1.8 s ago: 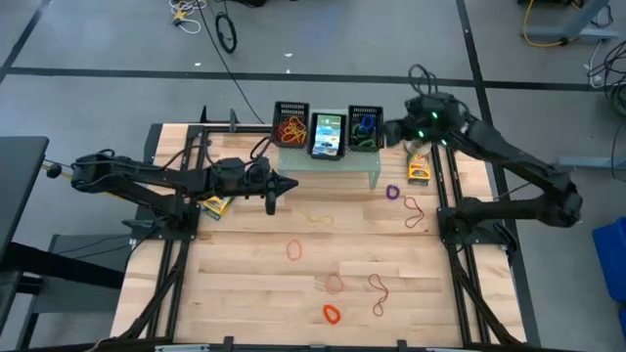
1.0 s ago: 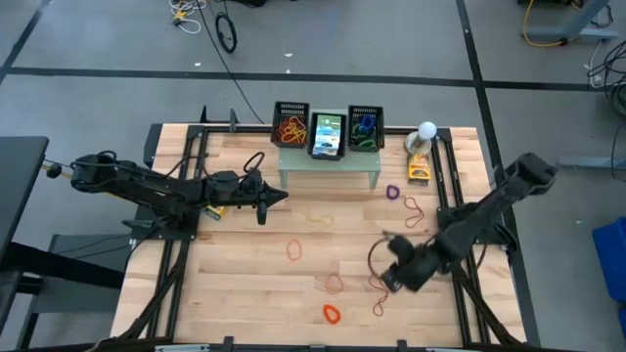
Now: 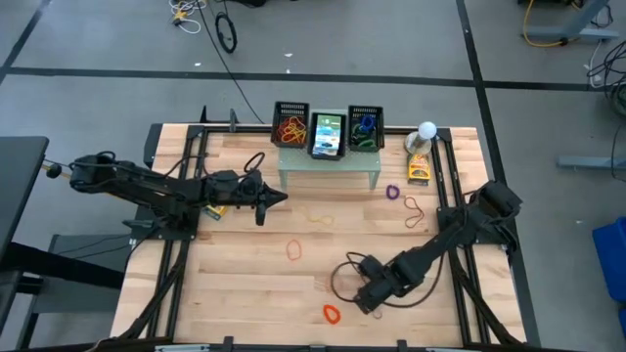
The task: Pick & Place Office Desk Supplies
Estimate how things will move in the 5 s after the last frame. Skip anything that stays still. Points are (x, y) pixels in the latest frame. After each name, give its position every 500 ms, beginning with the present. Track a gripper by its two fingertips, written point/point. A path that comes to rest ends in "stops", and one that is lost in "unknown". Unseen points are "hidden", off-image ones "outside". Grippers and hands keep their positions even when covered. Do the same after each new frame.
thin red rubber band: (379, 294) hidden hidden (303, 193) (301, 193) (300, 190) (296, 188) (288, 161) (284, 134) stops
robot's left gripper: (288, 196)/(288, 196) (288, 201)/(288, 203) (291, 190)/(291, 190) (293, 179)/(292, 179) (291, 168)/(291, 168) (292, 172)/(290, 172) (292, 170)/(288, 171) (286, 158)/(286, 159) (286, 114)/(286, 114) (290, 117)/(291, 118) (277, 109)/(283, 117)
robot's right gripper: (373, 293)/(373, 292) (329, 234)/(329, 234) (311, 192)/(311, 192) (302, 184)/(302, 184) (301, 185)/(301, 184) (298, 182)/(299, 182) (294, 179)/(294, 179) (292, 177)/(293, 176) stops

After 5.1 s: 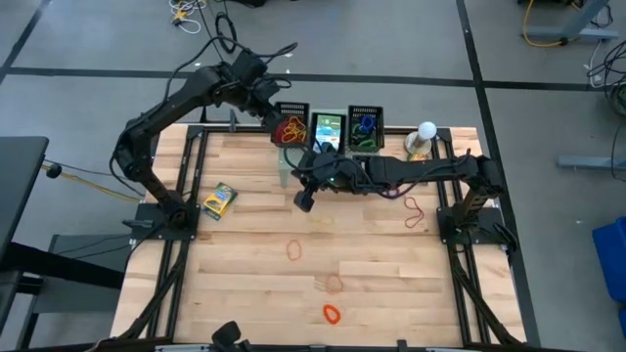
yellow crayon box: (419, 168) (419, 168) hidden hidden hidden (417, 168) (413, 168) (410, 162) (404, 146) (376, 131) (348, 116)
robot's left gripper: (275, 110)/(282, 119) (273, 122)/(277, 132) (261, 170)/(261, 170) (262, 184)/(263, 185) (263, 186)/(264, 187) (263, 186)/(264, 187) (264, 188)/(264, 189) (264, 193)/(264, 194) (264, 194)/(264, 194) (271, 178)/(272, 180) (270, 176)/(272, 179)
robot's right gripper: (292, 172)/(292, 172) (310, 167)/(310, 167) (352, 171)/(352, 171) (397, 179)/(397, 179) (418, 177)/(420, 182) (420, 177)/(421, 183) (419, 178)/(419, 178) (419, 173)/(419, 173) (431, 151)/(431, 151) (381, 134)/(381, 134) (343, 112)/(343, 112)

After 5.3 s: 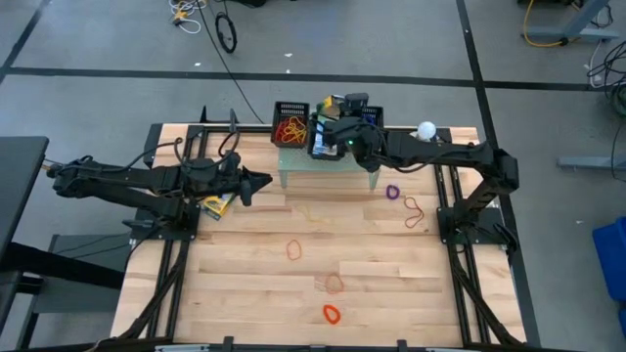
yellow crayon box: (331, 108) (317, 120) (304, 133) (296, 140) (296, 138) (294, 125) (298, 121) (301, 117) (309, 110) (335, 99) (334, 123)
robot's left gripper: (270, 176)/(272, 179) (267, 162)/(270, 166) (277, 140)/(282, 150) (284, 138)/(294, 156) (285, 140)/(289, 148) (271, 120)/(275, 129) (277, 113)/(280, 122) (281, 117)/(284, 126) (282, 121)/(287, 134) (272, 134)/(277, 147) (269, 140)/(272, 148)
robot's right gripper: (342, 105)/(342, 105) (330, 116)/(330, 116) (321, 133)/(321, 133) (318, 138)/(318, 138) (315, 138)/(316, 136) (330, 126)/(339, 121) (309, 121)/(313, 132) (305, 119)/(308, 129) (314, 110)/(316, 114) (337, 108)/(341, 111) (336, 125)/(340, 129)

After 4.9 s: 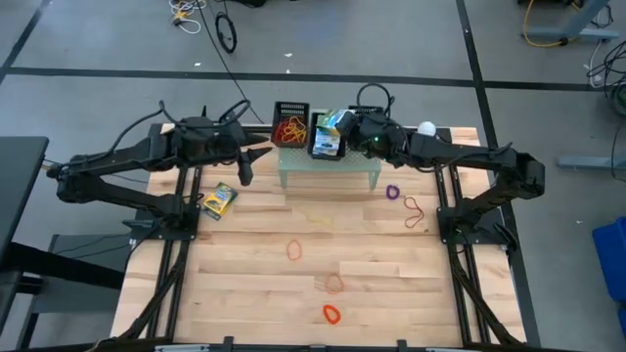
robot's left gripper: (269, 140)/(272, 148) (269, 140)/(272, 148) (269, 140)/(272, 148) (274, 143)/(277, 151) (305, 136)/(305, 136) (313, 136)/(313, 136) (312, 129)/(312, 129) (315, 124)/(315, 124) (313, 119)/(313, 119) (298, 103)/(299, 103) (286, 121)/(286, 121)
robot's right gripper: (336, 125)/(340, 129) (331, 131)/(340, 138) (331, 140)/(344, 143) (361, 135)/(369, 132) (358, 134)/(359, 134) (348, 139)/(348, 139) (343, 140)/(344, 139) (349, 137)/(349, 137) (343, 137)/(344, 137) (345, 140)/(346, 140) (354, 136)/(354, 136)

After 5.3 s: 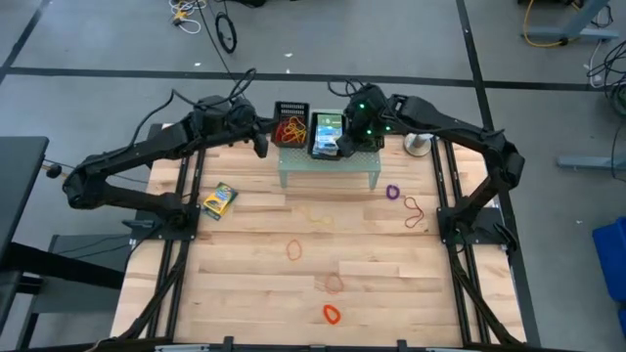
robot's left gripper: (278, 122)/(278, 122) (283, 132)/(283, 132) (287, 161)/(288, 161) (288, 164)/(288, 164) (288, 165)/(288, 165) (291, 172)/(292, 172) (297, 183)/(297, 183) (296, 193)/(296, 193) (298, 201)/(298, 202) (294, 215)/(294, 216) (295, 221)/(295, 224)
robot's right gripper: (343, 141)/(343, 140) (359, 153)/(359, 153) (389, 204)/(389, 204) (404, 207)/(411, 208) (412, 209)/(425, 208) (410, 213)/(411, 212) (402, 215)/(402, 215) (378, 220)/(378, 220) (337, 237)/(337, 237) (310, 237)/(310, 236) (334, 235)/(334, 230)

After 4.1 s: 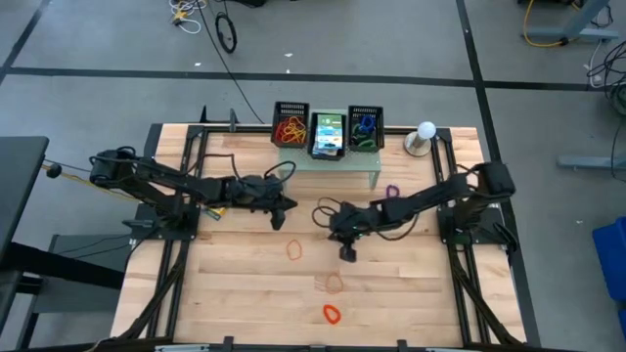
thin red rubber band: hidden hidden (314, 243) (314, 243) (314, 243) (309, 235) (300, 221) (292, 183) (293, 131) (297, 120) (295, 123)
robot's left gripper: (297, 204)/(297, 204) (292, 218)/(293, 220) (296, 224)/(297, 226) (306, 238)/(308, 244) (302, 233)/(308, 245) (294, 241)/(294, 242) (292, 231)/(292, 231) (284, 171)/(284, 171) (281, 110)/(281, 110) (291, 113)/(291, 113) (290, 115)/(290, 115)
robot's right gripper: (331, 239)/(331, 239) (308, 240)/(309, 237) (344, 234)/(344, 233) (371, 226)/(371, 226) (374, 224)/(374, 223) (373, 217)/(373, 216) (372, 212)/(372, 212) (372, 209)/(372, 209) stops

